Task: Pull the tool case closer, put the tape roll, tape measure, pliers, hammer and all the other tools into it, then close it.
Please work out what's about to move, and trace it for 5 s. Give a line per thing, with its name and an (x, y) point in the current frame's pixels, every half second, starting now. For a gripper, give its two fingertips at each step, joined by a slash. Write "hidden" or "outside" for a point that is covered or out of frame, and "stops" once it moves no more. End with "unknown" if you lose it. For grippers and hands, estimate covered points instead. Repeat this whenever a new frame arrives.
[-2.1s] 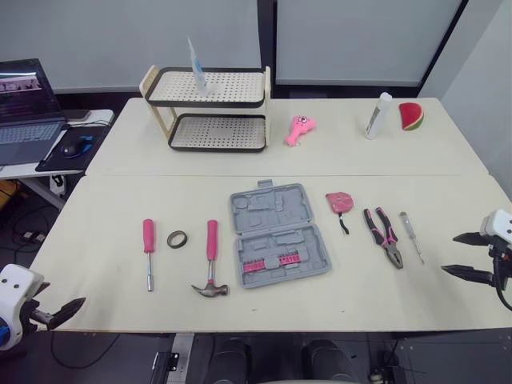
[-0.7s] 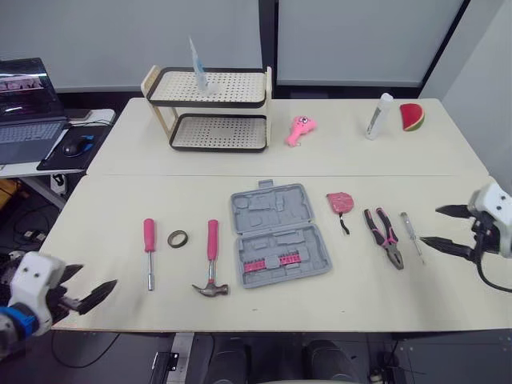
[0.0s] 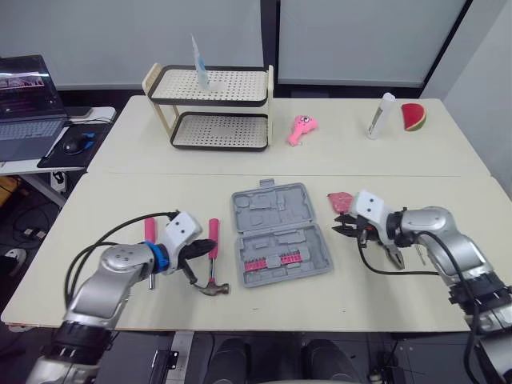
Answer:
grey plastic tool case: (279, 234) (279, 234) (281, 235) (285, 243) (292, 260) (300, 276) (304, 287) (305, 291) stops
left gripper: (215, 242)/(217, 244) (236, 235)/(237, 238) (241, 234)/(241, 237) (247, 238)/(246, 242) (253, 253)/(252, 256) (259, 267)/(258, 270) (263, 277)/(261, 279) (263, 280)/(261, 282) (260, 281)/(259, 283) (249, 273)/(249, 276) (224, 267)/(228, 271)
right gripper: (334, 219)/(331, 228) (322, 219)/(323, 222) (317, 223)/(318, 225) (317, 232)/(319, 234) (327, 251)/(328, 253) (336, 269)/(338, 272) (341, 280)/(343, 282) (342, 283)/(344, 285) (344, 283)/(346, 285) (358, 276)/(359, 278) (377, 269)/(376, 273)

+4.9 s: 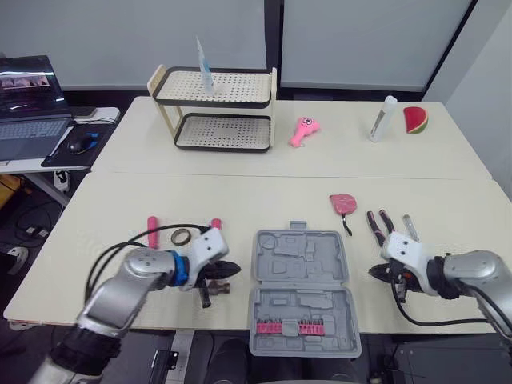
black tape roll: (179, 238) (179, 238) (179, 238) (179, 238) (179, 238) (179, 238) (179, 238) (181, 233) (182, 226) (199, 224) (240, 231)
left gripper: (240, 267)/(241, 270) (161, 265)/(176, 274) (82, 263)/(112, 279) (70, 275)/(102, 290) (114, 259)/(139, 283) (145, 246)/(161, 264) (177, 233)/(183, 245) (185, 227)/(188, 236) (187, 224)/(190, 230) (204, 224)/(207, 228) (245, 230)/(247, 235)
right gripper: (369, 270)/(369, 273) (409, 264)/(404, 274) (449, 257)/(439, 274) (411, 210)/(400, 247) (338, 220)/(340, 264) (330, 224)/(331, 269) (321, 229)/(323, 275) (321, 231)/(321, 277) (323, 232)/(322, 278) (327, 231)/(324, 276) (335, 228)/(329, 270)

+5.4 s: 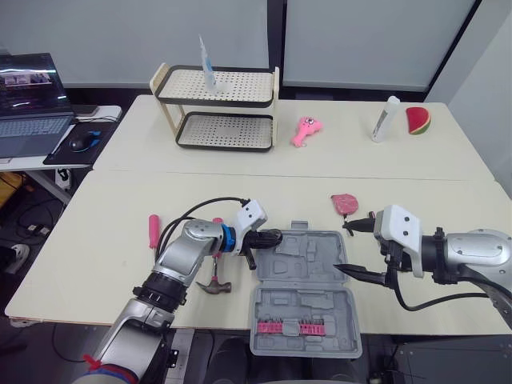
left gripper: (278, 235)/(279, 241) (274, 237)/(277, 243) (272, 214)/(281, 234) (274, 226)/(275, 234) (276, 233)/(278, 239) (278, 239)/(279, 243) (251, 223)/(254, 230) (112, 236)/(118, 238) (86, 282)/(117, 285) (107, 264)/(138, 280) (223, 222)/(238, 260)
right gripper: (342, 226)/(333, 266) (342, 226)/(334, 266) (343, 230)/(335, 270) (343, 230)/(334, 270) (343, 230)/(334, 270) (343, 231)/(334, 270) (346, 225)/(336, 266) (441, 218)/(414, 243) (476, 246)/(448, 265) (438, 236)/(414, 258) (374, 223)/(357, 235)

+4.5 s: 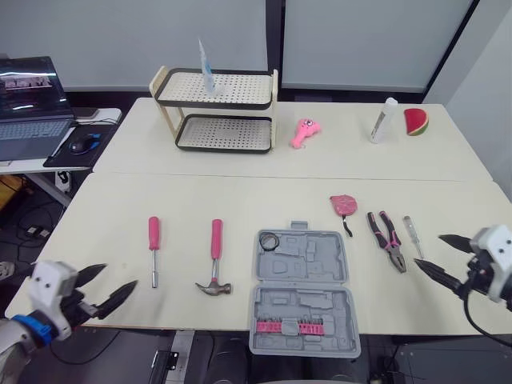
pink tape measure: (342, 205) (342, 205) (342, 205) (342, 205) (342, 205) (350, 218) (362, 241) (377, 272) (384, 305) (384, 315) (382, 314)
left gripper: (107, 264)/(138, 280) (223, 222)/(238, 260) (241, 220)/(254, 259) (256, 219)/(268, 258) (258, 220)/(270, 259) (259, 228)/(269, 270) (260, 242)/(266, 286) (265, 263)/(264, 313) (275, 279)/(268, 335) (279, 287)/(273, 345) (279, 285)/(273, 343)
right gripper: (438, 236)/(414, 258) (374, 223)/(357, 235) (356, 217)/(344, 228) (342, 214)/(335, 222) (341, 217)/(337, 222) (351, 232)/(349, 235) (369, 254)/(367, 257) (388, 287)/(386, 290) (387, 322)/(386, 324) (388, 333)/(385, 336) (391, 335)/(385, 342)

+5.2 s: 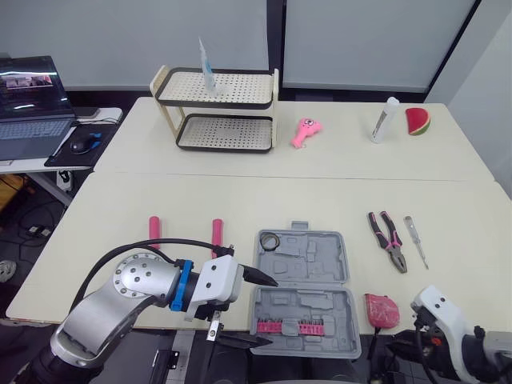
pink tape measure: (382, 314) (382, 314) (382, 314) (382, 314) (379, 309) (358, 278) (338, 248) (333, 247) (329, 246) stops
left gripper: (278, 284)/(273, 342) (280, 285)/(275, 343) (286, 279)/(281, 338) (288, 280)/(283, 338) (285, 279)/(280, 336) (268, 258)/(269, 307) (252, 238)/(259, 279) (255, 238)/(263, 280) (259, 238)/(266, 280) (261, 239)/(269, 280) (262, 239)/(271, 281)
right gripper: (392, 335)/(385, 345) (387, 282)/(390, 326) (385, 289)/(390, 330) (380, 292)/(386, 333) (377, 292)/(380, 325) (358, 262)/(362, 292) (339, 232)/(343, 260) (335, 231)/(339, 256) (332, 230)/(335, 251) (328, 231)/(331, 248) (326, 233)/(327, 245)

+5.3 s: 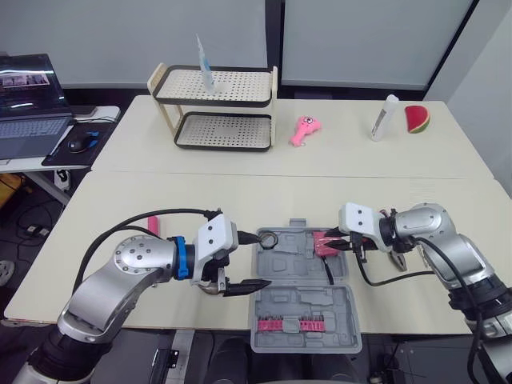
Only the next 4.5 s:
left gripper: (263, 239)/(272, 282) (264, 236)/(272, 279) (264, 235)/(271, 278) (220, 220)/(235, 253) (119, 237)/(149, 247) (131, 251)/(158, 269) (175, 262)/(192, 296) (226, 256)/(232, 302) (256, 247)/(258, 297) (260, 242)/(264, 291)
right gripper: (324, 234)/(324, 244) (326, 236)/(325, 245) (327, 238)/(326, 247) (327, 223)/(324, 233) (420, 226)/(410, 232) (437, 240)/(420, 250) (429, 257)/(405, 271) (414, 257)/(390, 268) (401, 250)/(383, 257) (395, 248)/(384, 253)

